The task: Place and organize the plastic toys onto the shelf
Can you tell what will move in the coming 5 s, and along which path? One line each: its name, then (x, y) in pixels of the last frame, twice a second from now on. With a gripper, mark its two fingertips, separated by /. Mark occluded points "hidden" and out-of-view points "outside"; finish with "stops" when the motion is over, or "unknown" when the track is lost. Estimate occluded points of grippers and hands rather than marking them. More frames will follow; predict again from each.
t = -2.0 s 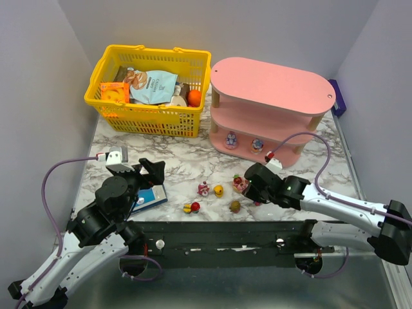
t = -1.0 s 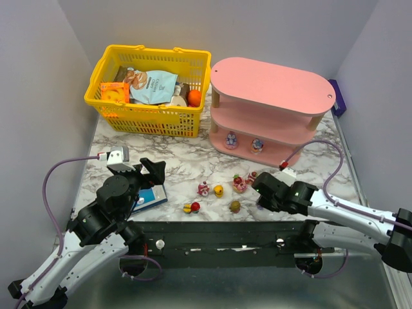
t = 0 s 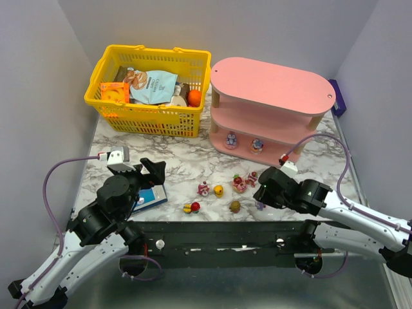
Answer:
robot's left gripper: (142, 164)/(164, 161) (142, 164)/(164, 161) (142, 164)/(164, 161) (143, 164)/(164, 162) (149, 164)/(170, 163) (152, 165)/(173, 164) (200, 170)/(216, 171) (246, 186)/(256, 189) (254, 201)/(262, 203) (255, 201)/(262, 203) (251, 201)/(261, 202)
robot's right gripper: (255, 196)/(262, 198) (259, 197)/(266, 199) (258, 195)/(262, 195) (259, 187)/(259, 187) (254, 193)/(254, 193) (246, 195)/(260, 188) (259, 174)/(277, 174) (272, 172)/(289, 174) (281, 173)/(296, 175) (282, 175)/(298, 177) (284, 176)/(299, 179)

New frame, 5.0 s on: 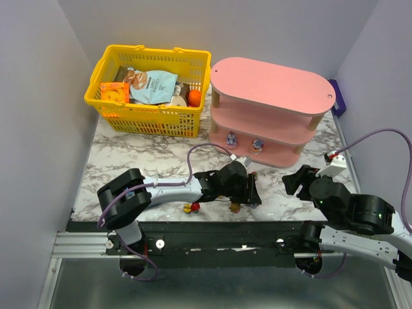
purple bunny toy with pink base: (254, 202) (254, 203) (253, 203) (254, 203) (257, 204) (261, 199) (271, 177) (272, 166) (273, 164) stops
robot's left gripper: (251, 201)/(261, 202) (249, 200)/(258, 199) (251, 195)/(257, 195) (253, 195)/(257, 194) (255, 195)/(256, 195) (259, 190)/(259, 190) (273, 165)/(273, 165) (272, 155)/(272, 155) (273, 156)/(273, 156) (275, 154)/(275, 154) (275, 152)/(275, 152)
robot's right gripper: (284, 176)/(299, 179) (285, 178)/(300, 180) (285, 178)/(300, 181) (286, 178)/(301, 181) (287, 178)/(302, 181) (287, 178)/(302, 181) (295, 176)/(309, 180) (301, 173)/(315, 179) (313, 171)/(324, 178) stops

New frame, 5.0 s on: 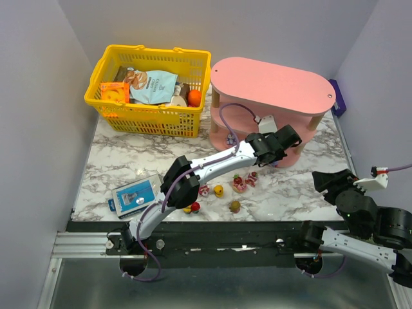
robot's left gripper: (275, 153)/(275, 153) (276, 153)/(276, 153) (279, 152)/(279, 152) (275, 149)/(275, 149) (273, 148)/(273, 148) (274, 147)/(274, 147) (275, 147)/(275, 147) (273, 146)/(273, 146) (272, 147)/(275, 145) (273, 148)/(277, 146) (265, 153)/(277, 148)

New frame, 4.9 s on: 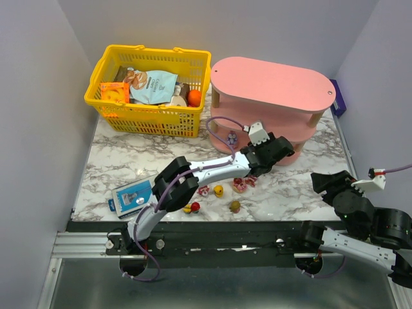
robot's left gripper: (266, 153)/(277, 148) (254, 150)/(271, 143) (197, 155)/(217, 147) (172, 159)/(194, 157) (167, 160)/(190, 159) stops
robot's right gripper: (313, 173)/(324, 181) (298, 170)/(313, 176) (272, 158)/(281, 162) (272, 165)/(272, 165) (271, 155)/(271, 155) (271, 150)/(271, 150) (271, 156)/(271, 156) (270, 155)/(270, 155) (272, 165)/(272, 165) (269, 161)/(269, 161) (270, 155)/(270, 155)

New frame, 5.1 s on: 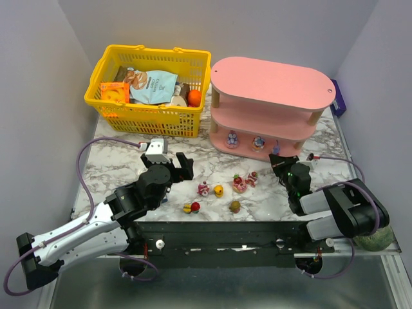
robot's right gripper: (271, 154)/(271, 154) (273, 156)/(273, 156) (277, 157)/(277, 157) (276, 157)/(276, 157) (271, 156)/(271, 156) (275, 155)/(275, 155) (279, 156)/(279, 156) (280, 153)/(280, 153) (283, 151)/(283, 151) (291, 152)/(291, 153) (271, 163)/(282, 170)

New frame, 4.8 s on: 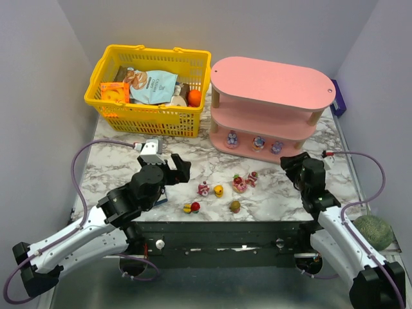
pink and white cake toy: (252, 179) (252, 179) (252, 179) (252, 178) (252, 178) (261, 162) (271, 147) (282, 137) (283, 130) stops
robot's right gripper: (283, 158)/(289, 165) (259, 170)/(272, 173) (250, 175)/(261, 177) (250, 172)/(256, 173) (254, 170)/(259, 172) (263, 154)/(268, 155) (274, 142)/(280, 143) (287, 131)/(292, 131) (287, 123)/(292, 124) (287, 120)/(292, 122) (284, 119)/(297, 122)

